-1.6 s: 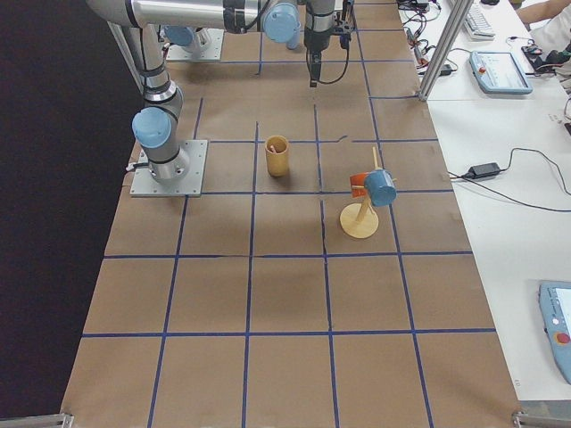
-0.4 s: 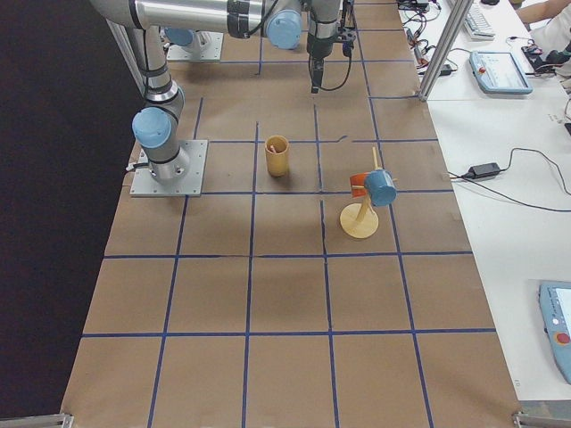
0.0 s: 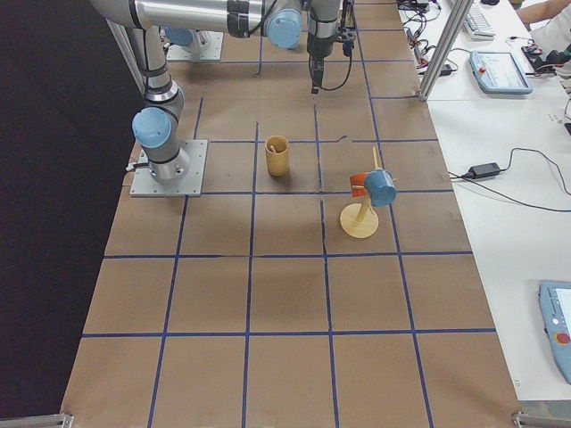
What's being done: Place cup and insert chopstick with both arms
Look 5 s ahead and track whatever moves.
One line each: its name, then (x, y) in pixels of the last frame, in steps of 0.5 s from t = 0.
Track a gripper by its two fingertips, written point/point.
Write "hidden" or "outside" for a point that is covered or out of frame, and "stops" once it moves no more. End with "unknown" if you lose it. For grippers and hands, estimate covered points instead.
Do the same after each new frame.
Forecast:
light blue cup: (293, 37) (293, 37) (293, 37) (293, 37) (293, 37) hidden hidden hidden (302, 53) (305, 62) (309, 75)
robot's left gripper: outside/(302, 0) outside/(301, 3) (297, 10)/(297, 21) (295, 22)/(295, 33) (288, 31)/(288, 41) (288, 36)/(288, 41) (290, 35)/(290, 36) (294, 37)/(294, 38) (299, 50)/(300, 51) (314, 72)/(315, 72) (314, 80)/(315, 81)
robot's right gripper: (314, 76)/(314, 93) (313, 77)/(313, 94) (313, 76)/(313, 93) (312, 74)/(320, 92) (308, 76)/(327, 90) (299, 98)/(322, 109) (278, 112)/(302, 121) (273, 128)/(299, 133) (269, 137)/(295, 140) (266, 143)/(291, 146) (264, 145)/(287, 148)

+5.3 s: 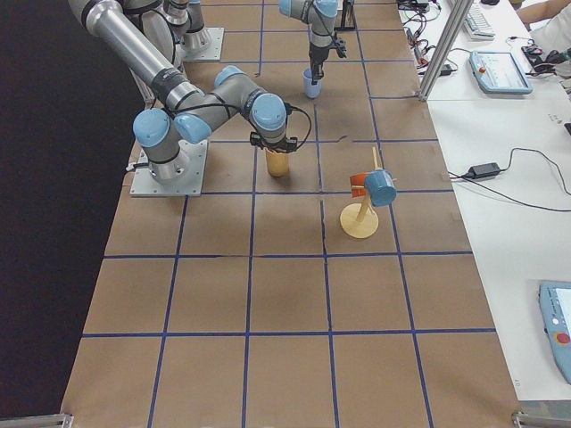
pink chopstick: hidden hidden hidden hidden hidden hidden hidden hidden (279, 150) (279, 131) (287, 111)
robot's left gripper: (313, 83)/(314, 84) (313, 80)/(315, 87) (314, 53)/(319, 65) (307, 12)/(309, 25) outside outside outside stops
robot's right gripper: (263, 146)/(286, 150) (263, 148)/(285, 151) (265, 150)/(279, 152) (266, 152)/(273, 153) (268, 152)/(272, 153) (270, 152)/(273, 153) (273, 151)/(276, 152) (277, 149)/(280, 149) (279, 142)/(282, 143) (274, 122)/(277, 123) (280, 102)/(283, 103)

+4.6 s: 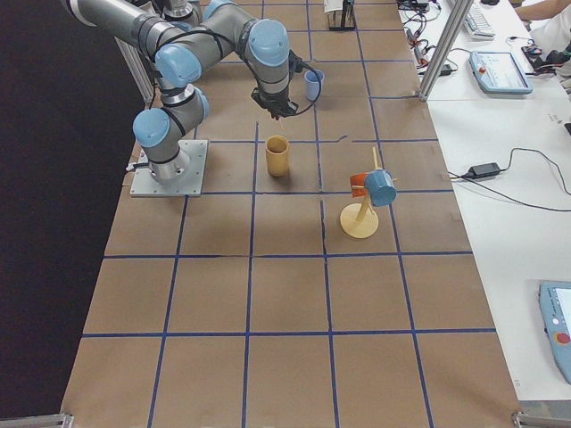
pink chopstick: (279, 127) (290, 107) (300, 86) (306, 71) (309, 58) (310, 59) (311, 60) (312, 62) (311, 71) (310, 78) (309, 77)
robot's right gripper: (275, 117)/(277, 118) (282, 97)/(284, 98) (294, 77)/(296, 79) (301, 59)/(303, 60) (303, 49)/(305, 50) (309, 46)/(311, 47) (309, 50)/(310, 51) (306, 55)/(307, 57) (306, 57)/(308, 60) (307, 45)/(319, 57) (314, 48)/(326, 64)

